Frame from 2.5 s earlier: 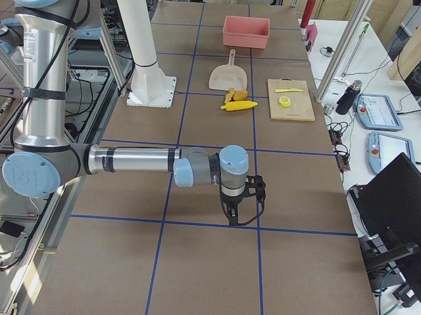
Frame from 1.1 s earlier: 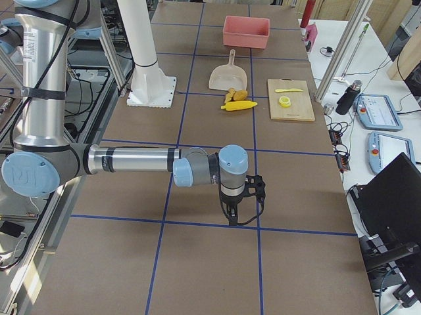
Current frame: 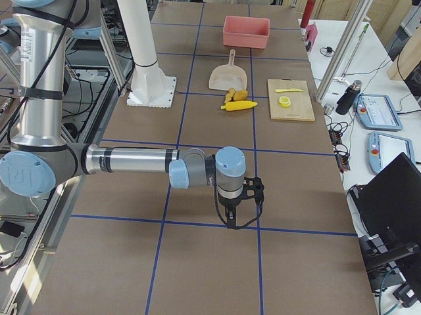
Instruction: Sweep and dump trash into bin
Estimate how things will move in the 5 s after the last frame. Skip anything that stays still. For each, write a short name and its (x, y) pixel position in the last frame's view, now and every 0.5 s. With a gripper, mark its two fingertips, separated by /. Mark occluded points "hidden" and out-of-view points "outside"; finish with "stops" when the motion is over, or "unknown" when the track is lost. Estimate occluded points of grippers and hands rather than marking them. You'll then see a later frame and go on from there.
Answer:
robot's left gripper: outside outside outside outside outside outside outside outside (242, 7)/(239, 13) (247, 16)/(240, 21) (239, 31)/(230, 34)
robot's right gripper: (229, 202)/(231, 225) (231, 204)/(232, 227) (241, 194)/(245, 217) (245, 164)/(247, 183) (229, 147)/(230, 165) (213, 151)/(212, 168) (201, 156)/(200, 172) (198, 160)/(198, 175) (198, 164)/(198, 174) (198, 167)/(198, 172) (201, 164)/(201, 169)

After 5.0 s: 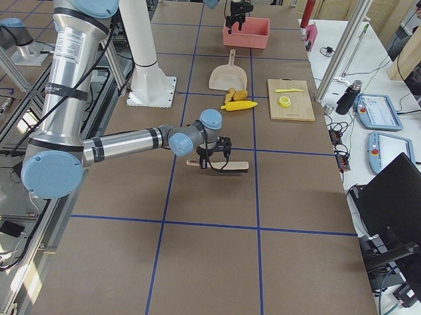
beige hand brush: (220, 166) (237, 152) (243, 137) (247, 122) (245, 114) (242, 110) (243, 109) (242, 105) (237, 100) (232, 94) (230, 88)
yellow corn cob: (239, 106) (239, 106) (239, 106) (239, 106) (239, 106) (239, 106) (239, 105) (239, 103) (238, 99) (237, 94) (235, 90)
brown potato: (240, 95) (240, 95) (240, 95) (240, 95) (240, 95) (240, 95) (240, 95) (240, 94) (241, 91) (241, 88) (241, 82)
tan ginger root: (230, 95) (230, 95) (230, 95) (230, 95) (230, 95) (230, 95) (230, 95) (229, 94) (228, 91) (228, 89) (226, 84)
robot's left gripper: (239, 31)/(230, 34) (242, 33)/(229, 35) (244, 38)/(231, 39) (241, 45)/(228, 46) (237, 51)/(224, 51) (237, 54)/(224, 54) (239, 55)/(226, 56) (235, 59)/(223, 59) stops
robot's right gripper: (202, 164)/(202, 168) (218, 150)/(218, 155) (230, 131)/(231, 135) (230, 120)/(231, 123) (230, 112)/(231, 114) (224, 111)/(225, 114) (230, 111)/(230, 113) (224, 106)/(224, 109) (218, 101)/(218, 104) (216, 94)/(216, 97) (214, 88)/(214, 91)

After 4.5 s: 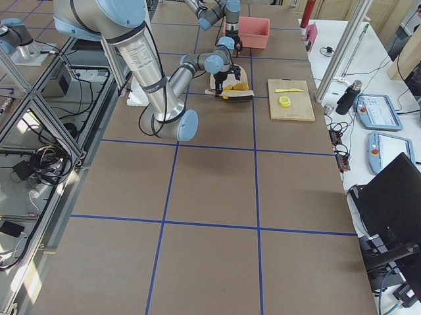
beige hand brush: (232, 94) (230, 88) (230, 84) (231, 80) (235, 82) (239, 85) (241, 88) (241, 84) (241, 80) (242, 80) (245, 90)
yellow corn cob: (237, 94) (235, 90) (234, 87) (234, 86) (234, 84) (235, 83) (237, 82) (236, 80) stops
brown potato: (241, 88) (241, 83) (240, 79) (240, 77) (240, 76) (240, 76) (241, 76) (240, 75) (240, 73) (239, 72) hidden
tan ginger root: (228, 89) (226, 84) (226, 80) (225, 77) (225, 77) (225, 78) (224, 79) (224, 78) (225, 78) (225, 77) hidden
robot's right gripper: (216, 94)/(217, 97) (214, 88)/(214, 92) (214, 82)/(214, 86) (216, 76)/(215, 80) (221, 71)/(220, 75) (222, 88)/(222, 91) (226, 89)/(226, 92) (227, 82)/(227, 85) (225, 74)/(226, 78) (226, 79)/(226, 82) (224, 87)/(225, 90)

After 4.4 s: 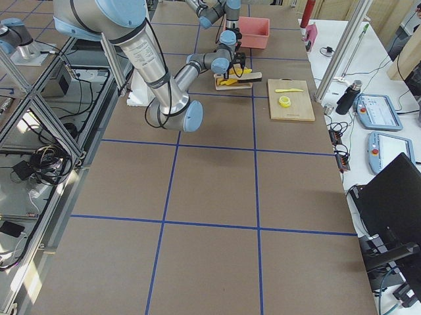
beige hand brush: (241, 77) (244, 87) (247, 97) (249, 106) (248, 112) (245, 122) (239, 129) (236, 134) (235, 138) (234, 143) (234, 147)
robot's right gripper: (225, 77)/(225, 80) (225, 83)/(225, 87) (227, 97)/(227, 101) (230, 106)/(231, 110) (229, 112)/(229, 116) (225, 121)/(226, 125) (219, 128)/(219, 132) (217, 133)/(217, 137) (215, 135)/(215, 139) (214, 142)/(215, 146) (214, 145)/(215, 150)

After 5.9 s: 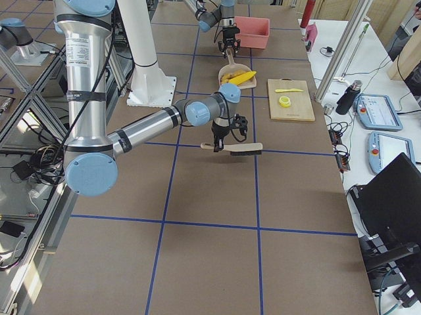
beige hand brush: (234, 148) (234, 153) (235, 158) (234, 161) (232, 160) (230, 158) (229, 158) (228, 158) (228, 157) (228, 157) hidden
beige dustpan: (236, 73) (236, 73) (236, 73) (237, 73) (244, 61) (254, 44) (252, 30) (249, 17) (247, 10) (245, 6) (244, 5)
yellow corn cob: (241, 79) (241, 79) (241, 79) (241, 78) (249, 64) (259, 46) (258, 33) (254, 20) hidden hidden hidden
brown potato: (239, 74) (239, 74) (239, 74) (240, 73) (246, 61) (255, 44) (253, 29) (249, 16) (245, 18) (241, 28) (242, 30)
tan ginger root: (226, 79) (226, 79) (226, 79) (226, 78) (234, 66) (244, 49) (242, 35) (239, 21) (237, 20) (235, 25) hidden
robot's left gripper: (234, 58)/(226, 59) (235, 58)/(225, 59) (230, 59)/(228, 59) (230, 59)/(229, 59) (233, 55)/(233, 55) (241, 34)/(241, 34) (239, 13)/(239, 13) outside outside outside outside
robot's right gripper: (215, 147)/(216, 152) (216, 152)/(217, 157) (217, 158)/(217, 162) (216, 159)/(216, 163) (214, 157)/(215, 162) (212, 156)/(212, 161) (212, 153)/(212, 162) (216, 145)/(217, 160) (235, 146)/(236, 162) (246, 165)/(248, 183) (241, 176)/(241, 197)

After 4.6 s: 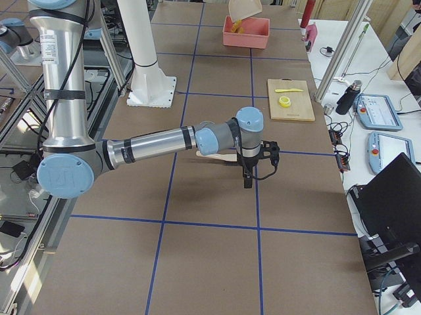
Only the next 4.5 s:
beige dustpan: (244, 5) (245, 5) (242, 16) (239, 33) (235, 50) (227, 68) (224, 73) (226, 76) stops
robot's left gripper: outside outside outside (239, 4)/(239, 4) (237, 33)/(237, 33) (229, 53)/(229, 53) (227, 57)/(226, 57) (229, 59)/(228, 59) (237, 54)/(224, 54) (250, 28)/(237, 30)
robot's right gripper: (246, 168)/(247, 187) (239, 179)/(240, 199) (237, 185)/(238, 206) (235, 193)/(233, 215) (232, 195)/(231, 218) (230, 195)/(229, 217) (228, 199)/(228, 222) (228, 197)/(228, 220) (229, 193)/(229, 216) (230, 193)/(229, 216)

